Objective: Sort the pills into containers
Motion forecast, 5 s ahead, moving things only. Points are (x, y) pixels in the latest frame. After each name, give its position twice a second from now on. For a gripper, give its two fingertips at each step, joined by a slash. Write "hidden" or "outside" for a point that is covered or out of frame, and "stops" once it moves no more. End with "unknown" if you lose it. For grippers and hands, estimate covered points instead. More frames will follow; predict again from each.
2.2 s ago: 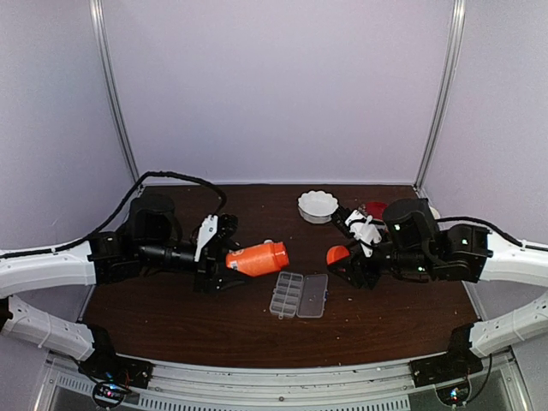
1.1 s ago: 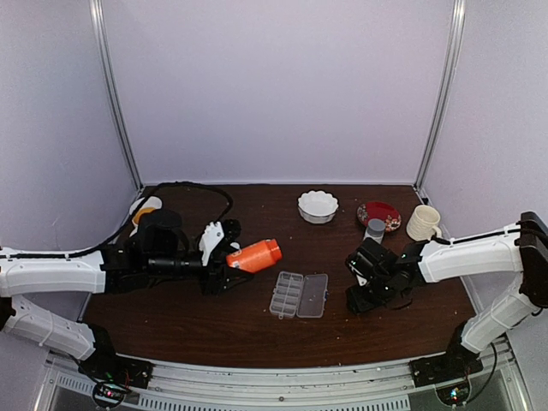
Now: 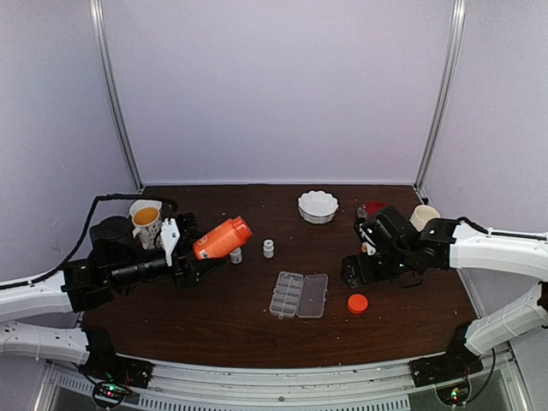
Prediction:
orange pill bottle: (223, 239) (215, 227) (208, 218) (221, 233) (232, 243) (239, 249) (245, 255) (251, 263) (253, 267) (254, 276) (254, 281)
robot's left gripper: (213, 237)/(223, 258) (207, 230)/(220, 246) (198, 222)/(212, 235) (213, 234)/(224, 251) (232, 249)/(240, 267) (236, 255)/(244, 273) (237, 256)/(244, 274) (241, 263)/(248, 281) (244, 267)/(250, 285) (245, 276)/(251, 293) (245, 281)/(251, 297)
robot's right gripper: (342, 275)/(374, 267) (335, 263)/(367, 263) (323, 277)/(341, 278) (321, 283)/(333, 283) (320, 282)/(327, 282) (319, 276)/(328, 276) (322, 282)/(327, 282) (320, 283)/(325, 283) (321, 284)/(322, 284) (320, 285)/(321, 284) (315, 278)/(323, 277)

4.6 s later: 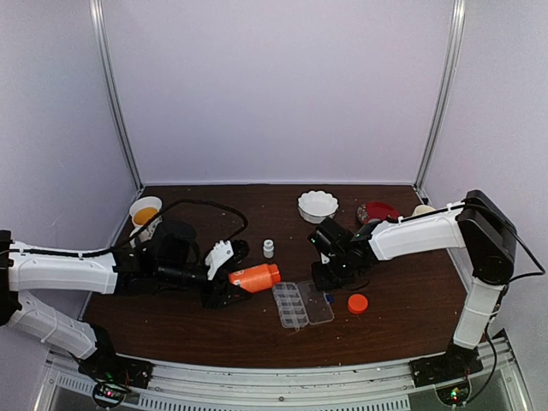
orange pill bottle: (254, 278) (254, 282) (255, 287) (258, 299) (262, 317) (266, 315) (273, 314) (276, 315) stops
robot's left gripper: (245, 278)/(250, 295) (245, 282)/(251, 298) (245, 289)/(251, 304) (248, 298)/(253, 314) (253, 316)/(258, 332) (256, 313)/(262, 328) (262, 314)/(269, 329) stops
robot's right gripper: (320, 285)/(321, 284) (315, 275)/(324, 274) (311, 277)/(319, 276) (297, 294)/(304, 293) (296, 293)/(302, 292) (306, 282)/(313, 281) (321, 273)/(328, 273) (325, 271)/(332, 271) stops

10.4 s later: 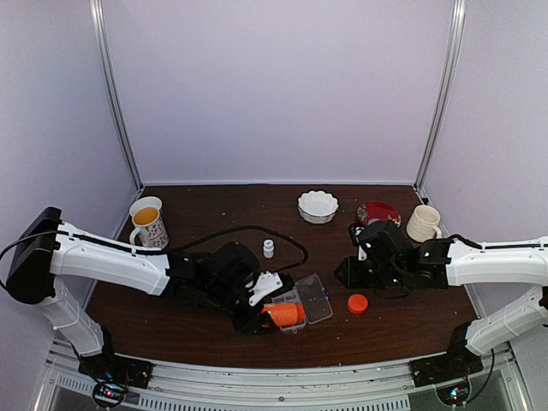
robot's right gripper: (336, 273)/(342, 273) (336, 273)/(342, 274) (336, 274)/(342, 274) (336, 272)/(342, 272) (332, 268)/(338, 267) (332, 260)/(339, 257) (332, 252)/(340, 248) stops

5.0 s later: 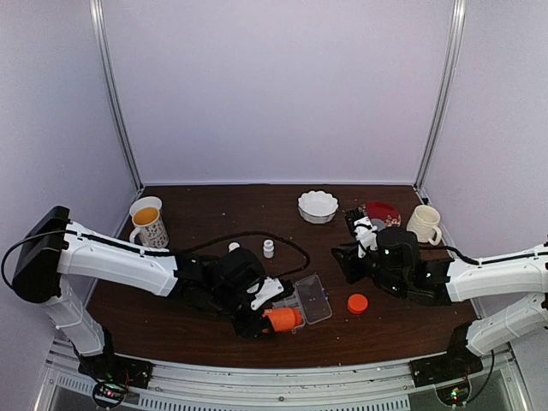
orange pill bottle: (281, 319) (282, 310) (284, 309) (286, 309) (284, 318) (284, 319) (284, 318) (284, 313) (283, 318) (285, 313) (283, 319)

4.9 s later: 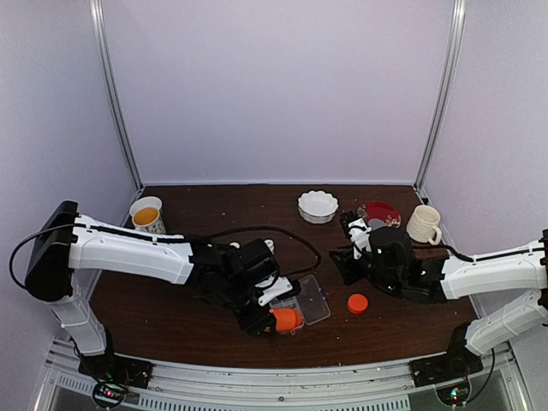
orange pill bottle: (283, 319) (279, 318) (278, 315) (274, 319) stops
robot's left gripper: (264, 318)/(272, 334) (261, 316)/(269, 331) (259, 315)/(268, 331) (255, 319)/(264, 334) (252, 322)/(262, 337) (252, 324)/(261, 339) (254, 320)/(264, 336) (255, 320)/(264, 336) (252, 322)/(261, 337) (251, 323)/(260, 339) (254, 319)/(263, 335)

